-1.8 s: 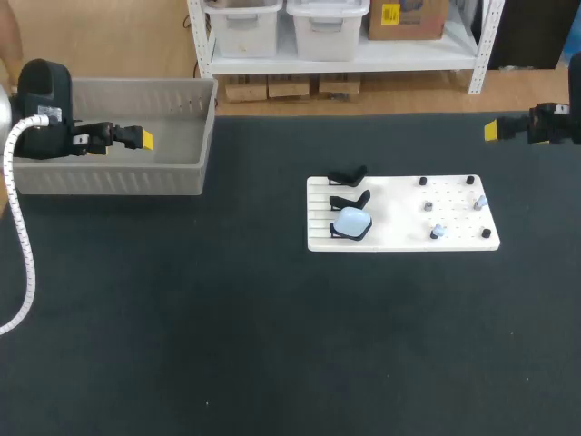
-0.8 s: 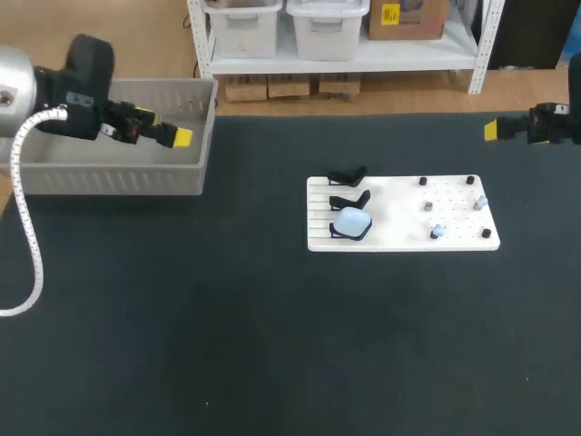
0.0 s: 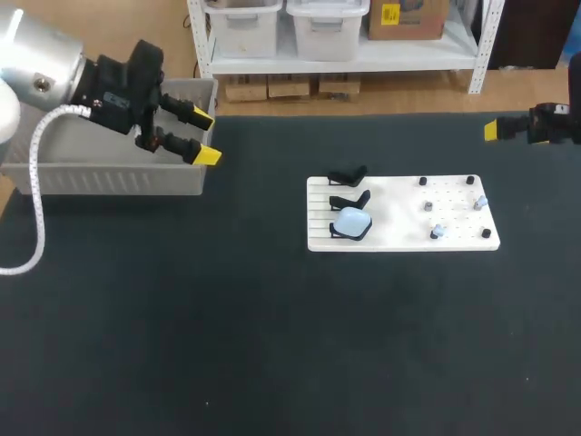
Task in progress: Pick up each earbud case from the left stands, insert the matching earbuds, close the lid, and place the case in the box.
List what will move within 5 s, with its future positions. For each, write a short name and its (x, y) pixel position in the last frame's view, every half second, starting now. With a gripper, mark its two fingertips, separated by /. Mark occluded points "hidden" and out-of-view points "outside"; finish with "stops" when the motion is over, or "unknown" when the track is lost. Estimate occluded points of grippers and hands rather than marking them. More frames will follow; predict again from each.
robot's left gripper: (210, 125)/(217, 157) (231, 139)/(231, 172) (280, 158)/(273, 196) (313, 179)/(306, 216) (328, 193)/(322, 231) (338, 203)/(334, 241) (344, 209)/(341, 240) (344, 210)/(343, 236) (347, 214)/(347, 242) (351, 216)/(352, 237) (351, 220)/(351, 230)

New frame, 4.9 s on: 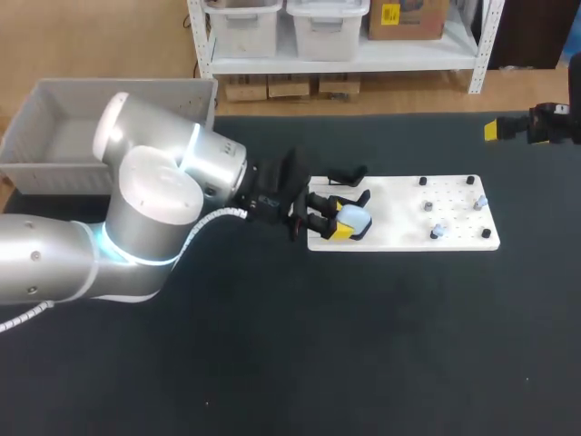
light blue earbud case: (353, 220) (350, 193) (338, 153) (342, 139) (346, 125) stops
robot's left gripper: (351, 221)/(351, 231) (349, 195)/(349, 206) (340, 155)/(340, 165) (349, 128)/(349, 138) stops
robot's right gripper: (487, 135)/(528, 138) (487, 135)/(528, 138) (487, 135)/(528, 138) (487, 135)/(528, 138) (484, 133)/(525, 135) (439, 131)/(477, 124) (391, 145)/(432, 135) (353, 145)/(395, 135) (341, 141)/(382, 135) (342, 138)/(383, 132) (344, 135)/(386, 131)

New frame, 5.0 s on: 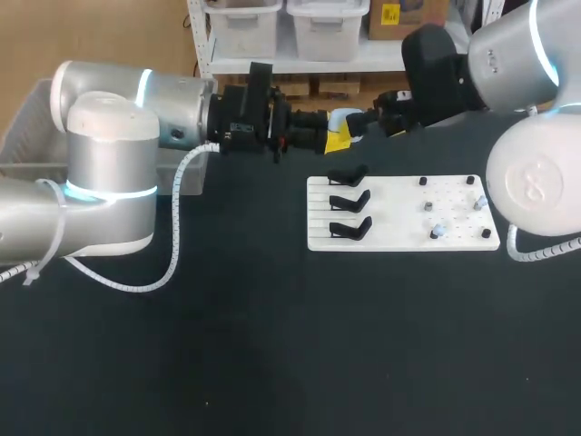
robot's right gripper: (344, 135)/(386, 131) (347, 131)/(389, 128) (354, 106)/(397, 104) (406, 103)/(451, 94) (440, 133)/(488, 114) (455, 170)/(504, 150) (464, 192)/(512, 174) (464, 192)/(511, 174) (474, 198)/(523, 181) (470, 207)/(509, 192) (474, 206)/(495, 198)

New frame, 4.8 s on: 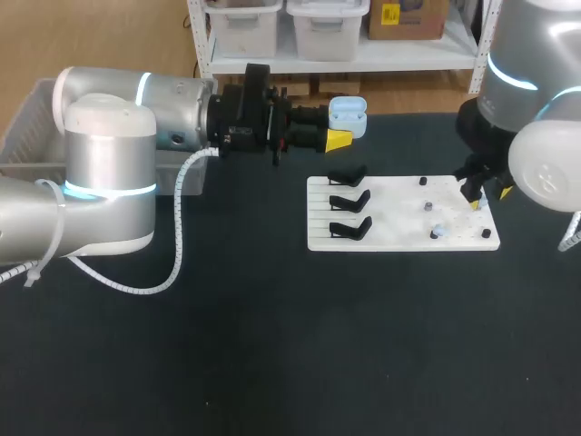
light blue earbud case: (348, 118) (348, 118) (348, 118) (348, 118) (348, 118) (348, 118) (348, 118) (348, 118) (349, 120) (352, 124) (358, 135)
light blue earbud: (481, 203) (481, 203) (481, 203) (484, 200) (489, 189) (484, 173) (481, 163) (460, 149) (441, 134) (431, 123) (422, 121)
robot's left gripper: (351, 124)/(351, 135) (351, 124)/(351, 135) (351, 124)/(351, 135) (351, 124)/(351, 135) (351, 124)/(351, 135) (351, 124)/(351, 135) (351, 124)/(351, 135) (351, 124)/(351, 135) (351, 124)/(351, 135) (351, 124)/(351, 135) (361, 141)/(361, 153)
robot's right gripper: (475, 205)/(496, 197) (476, 206)/(495, 199) (478, 207)/(492, 202) (480, 206)/(489, 203) (490, 196)/(499, 192) (479, 172)/(490, 169) (476, 169)/(487, 167) (464, 149)/(476, 149) (440, 141)/(453, 140) (432, 127)/(444, 128) (421, 122)/(434, 125)

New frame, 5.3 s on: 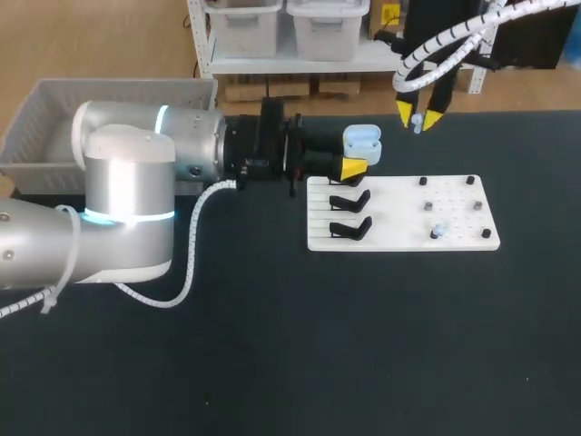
light blue earbud: (417, 123) (408, 120) (398, 114) (378, 126) (366, 135) (362, 137) (364, 138) (367, 141) (369, 143) stops
robot's right gripper: (414, 126)/(426, 130) (411, 129)/(423, 133) (393, 118)/(405, 124) (373, 130)/(384, 135) (365, 137)/(376, 141) (361, 139)/(372, 143) (365, 141)/(375, 144) (368, 141)/(378, 144) (366, 146)/(378, 151) (360, 122)/(416, 141) (418, 152)/(469, 171)

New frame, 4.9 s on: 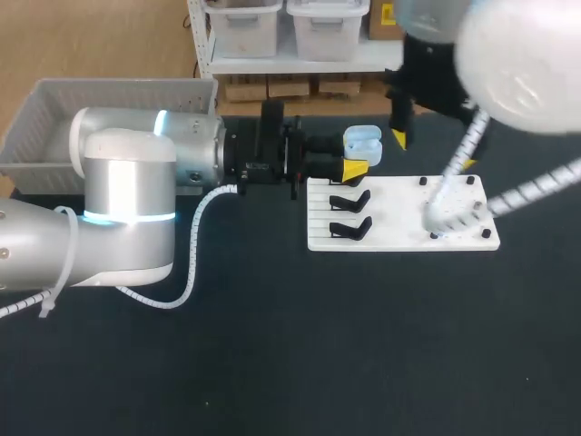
robot's right gripper: (408, 146)/(458, 165) (429, 178)/(482, 196) (436, 205)/(479, 218) (425, 223)/(466, 235) (427, 226)/(456, 235) (432, 229)/(455, 237) (432, 230)/(452, 237) (430, 230)/(447, 236) (431, 233)/(448, 238) (433, 235)/(443, 238) (431, 230)/(441, 233)

